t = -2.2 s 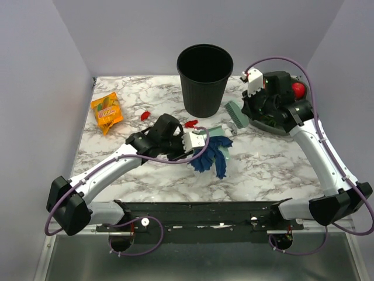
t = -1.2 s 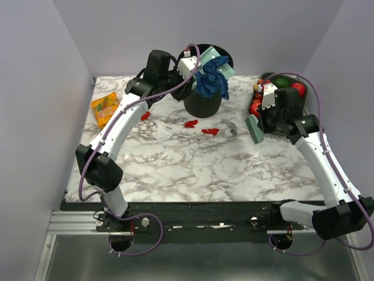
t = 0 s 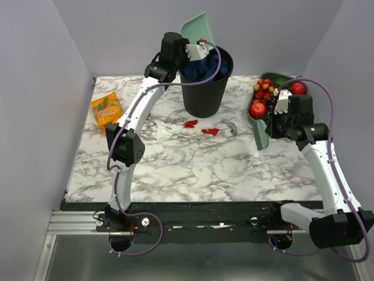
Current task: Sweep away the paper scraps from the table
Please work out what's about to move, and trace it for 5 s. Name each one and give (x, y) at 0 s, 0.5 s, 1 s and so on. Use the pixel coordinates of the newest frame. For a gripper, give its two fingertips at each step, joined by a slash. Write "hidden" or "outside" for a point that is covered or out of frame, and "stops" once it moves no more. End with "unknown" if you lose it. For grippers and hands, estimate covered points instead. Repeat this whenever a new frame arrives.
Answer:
mint green dustpan: (196, 32) (202, 21) (141, 52) (155, 120) (159, 142) (160, 148) (161, 156) (163, 165) (164, 171) (164, 175) (166, 175)
mint green hand brush: (262, 133) (261, 134) (245, 114) (235, 117) (227, 135) (214, 130) (217, 133) (225, 147) (208, 129) (203, 129) (213, 137)
red paper scrap: (191, 124) (191, 124) (191, 124) (191, 124) (191, 124) (191, 124) (191, 124) (191, 124) (191, 126) (192, 136) (206, 151)
red paper scrap: (210, 132) (210, 132) (210, 132) (210, 132) (208, 135) (207, 136) (207, 136) (207, 136) (207, 137) (207, 138) (214, 152)
grey paper scrap: (232, 128) (232, 128) (232, 128) (232, 128) (229, 145) (227, 153) hidden hidden (227, 153) stops
robot's left gripper: (171, 45)/(174, 50) (173, 31)/(175, 37) (124, 78)/(130, 82) (135, 143)/(139, 147) (136, 155)/(140, 159) (138, 159)/(141, 162) (136, 165)/(139, 169) (141, 173)/(143, 177) (142, 177)/(144, 182) (142, 181)/(143, 186) (144, 178)/(146, 183)
robot's right gripper: (268, 130)/(268, 130) (266, 130)/(266, 130) (247, 111)/(247, 110) (236, 108)/(236, 108) (226, 137)/(226, 136) (217, 120)/(217, 120) (215, 129)/(215, 129) (228, 142)/(228, 142) (207, 120)/(207, 120) (197, 120)/(197, 120) (224, 146)/(224, 145)

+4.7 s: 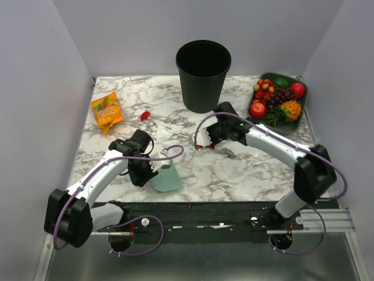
mint green dustpan: (164, 176) (167, 174) (167, 170) (172, 170) (175, 171) (176, 172) (180, 167) (183, 163) (197, 140) (217, 103) (222, 71)
mint green hand brush: (207, 138) (218, 136) (230, 133) (225, 141) (222, 142) (223, 149) (218, 146) (213, 144) (224, 130) (241, 118) (243, 127)
red paper scrap: (200, 146) (210, 154) (212, 155) (210, 156) (197, 164) (185, 172) (183, 168) (181, 165) (190, 145) (208, 113) (214, 84)
red paper scrap: (209, 146) (217, 156) (218, 158) (216, 159) (203, 167) (191, 176) (189, 171) (186, 167) (195, 145) (213, 112) (219, 81)
grey paper scrap: (227, 153) (227, 153) (227, 153) (223, 154) (210, 162) (198, 170) (195, 168) (193, 165) (203, 145) (224, 112) (229, 82)
robot's left gripper: (142, 181)/(143, 186) (145, 178)/(147, 182) (145, 171)/(147, 176) (151, 168)/(152, 172) (157, 166)/(158, 171) (154, 168)/(154, 173) (153, 173)/(154, 178) (158, 169)/(159, 174) (169, 151)/(171, 156) (189, 112)/(191, 117) (195, 86)/(198, 92)
robot's right gripper: (208, 134)/(208, 133) (223, 141)/(223, 141) (230, 126)/(230, 126) (228, 141)/(228, 141) (202, 138)/(203, 138) (224, 143)/(224, 143) (196, 159)/(197, 159) (205, 144)/(205, 144) (226, 117)/(226, 117) (246, 114)/(246, 114) (247, 120)/(248, 119)

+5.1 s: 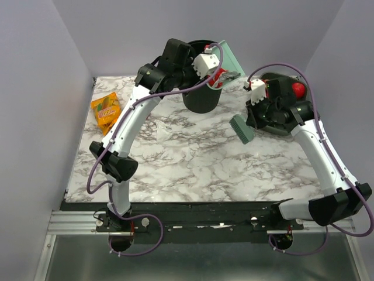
mint green dustpan: (222, 66) (204, 32) (197, 23) (193, 24) (191, 27) (194, 38) (185, 25) (174, 7) (154, 88) (141, 93) (129, 99)
mint green hand brush: (243, 128) (243, 130) (244, 134) (247, 136) (249, 137) (251, 139) (250, 140) (248, 140) (219, 129) (186, 117) (183, 138)
red paper scrap: (214, 79) (202, 51) (193, 27) (190, 30) (190, 34) (194, 67) hidden hidden hidden hidden hidden
red paper scrap: (220, 76) (206, 50) (197, 27) (195, 31) (195, 36) (206, 65) hidden hidden hidden hidden hidden
grey paper scrap: (230, 76) (216, 42) (207, 32) hidden hidden hidden hidden hidden hidden hidden hidden
white tissue scrap: (163, 131) (163, 131) (163, 131) (163, 131) (163, 131) (163, 131) (163, 131) (163, 131) (163, 131) (163, 131) (184, 152)
robot's left gripper: (193, 82)/(196, 87) (180, 55)/(184, 60) (171, 40)/(175, 45) (165, 37)/(168, 43) (164, 35)/(166, 40) (168, 40)/(168, 45) (173, 38)/(172, 43) (143, 17)/(147, 22) (132, 110)/(137, 114) (120, 108)/(126, 110) (113, 122)/(119, 123)
robot's right gripper: (248, 122)/(249, 122) (248, 124)/(248, 124) (250, 128)/(250, 128) (254, 129)/(254, 129) (256, 130)/(256, 130) (258, 133)/(259, 133) (260, 134)/(260, 134) (256, 133)/(256, 133) (223, 123)/(223, 123) (191, 106)/(191, 106) (186, 144)/(185, 144)

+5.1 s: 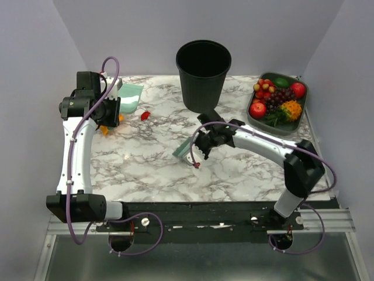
mint green dustpan: (127, 100) (127, 101) (122, 106) (126, 112) (137, 122) (154, 145) (158, 171) (162, 187) (167, 180) (174, 174) (175, 174)
mint green hand brush: (186, 147) (185, 131) (155, 91) (162, 107) (187, 144) (209, 164) (214, 163) (211, 163) (219, 140) (219, 140) (205, 143)
small red paper scrap: (145, 116) (145, 116) (145, 116) (154, 125) (177, 148) (196, 166) (198, 167) (197, 162) (199, 153) (200, 153) (186, 159)
white tissue scrap: (191, 159) (206, 173) (206, 173) (206, 174) (206, 174) (208, 183) (207, 182) (205, 175) (204, 163) (202, 162) (193, 162)
robot's left gripper: (113, 122)/(119, 123) (114, 123)/(119, 124) (109, 129)/(115, 130) (107, 132)/(114, 133) (111, 139)/(117, 140) (140, 150)/(144, 153) (134, 176)/(135, 181) (138, 185)/(139, 190) (144, 179)/(145, 184) (151, 174)/(152, 179) (152, 174)/(153, 179)
robot's right gripper: (192, 147)/(192, 146) (192, 131)/(191, 130) (157, 94)/(157, 94) (155, 107)/(155, 107) (179, 132)/(179, 132) (219, 159)/(219, 159) (220, 168)/(220, 167) (214, 157)/(215, 157) (222, 138)/(223, 137) (220, 139)/(220, 138) (208, 138)/(209, 138)

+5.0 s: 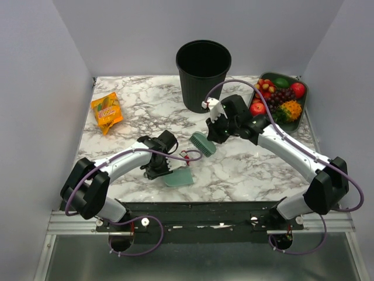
mint green hand brush: (205, 143) (199, 132) (210, 138) (217, 130) (214, 123) (211, 116) (209, 113) (214, 133) (197, 151) (201, 155) (194, 160)
small red paper scrap: (186, 159) (186, 159) (186, 156) (186, 156) hidden hidden hidden hidden (181, 170) (181, 170) (177, 171)
white tissue scrap: (193, 162) (192, 162) (192, 162) (192, 162) (185, 167) (179, 171) (176, 173) (176, 173) (177, 174) stops
robot's right gripper: (208, 138)/(209, 137) (205, 128)/(205, 128) (214, 131)/(215, 131) (218, 126)/(218, 126) (188, 141)/(188, 141) (205, 117)/(205, 117) (216, 111)/(216, 111) (217, 131)/(217, 131) (190, 145)/(190, 145) (206, 138)/(206, 138) (192, 154)/(193, 153)

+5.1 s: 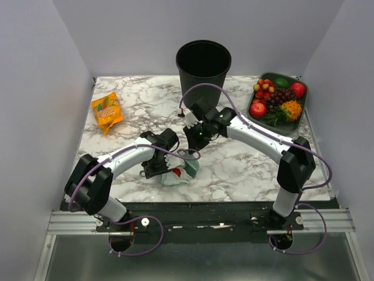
mint green dustpan: (173, 173) (178, 167) (183, 162) (184, 159) (203, 120) (212, 81) (193, 42) (186, 31) (197, 34) (199, 43) (201, 35)
mint green hand brush: (190, 161) (191, 147) (191, 132) (207, 121) (226, 132) (237, 139) (238, 143) (242, 148) stops
small red paper scrap: (176, 172) (178, 164) hidden hidden hidden hidden hidden hidden (192, 39) hidden hidden
white tissue scrap: (176, 176) (180, 169) (183, 163) (185, 162) (205, 124) (214, 87) (198, 52) (194, 44) (202, 44) hidden hidden
robot's left gripper: (148, 173)/(149, 178) (154, 169)/(155, 174) (160, 167)/(162, 172) (160, 165)/(162, 170) (175, 135)/(177, 140) (187, 97)/(190, 102) (164, 63)/(168, 67) (159, 49)/(163, 53) (172, 44)/(173, 49) (174, 43)/(173, 48) (164, 18)/(166, 24)
robot's right gripper: (189, 152)/(190, 152) (191, 140)/(191, 140) (192, 129)/(192, 129) (210, 117)/(210, 117) (240, 134)/(240, 134) (242, 133)/(242, 133) (246, 138)/(246, 138) (250, 142)/(250, 142) stops

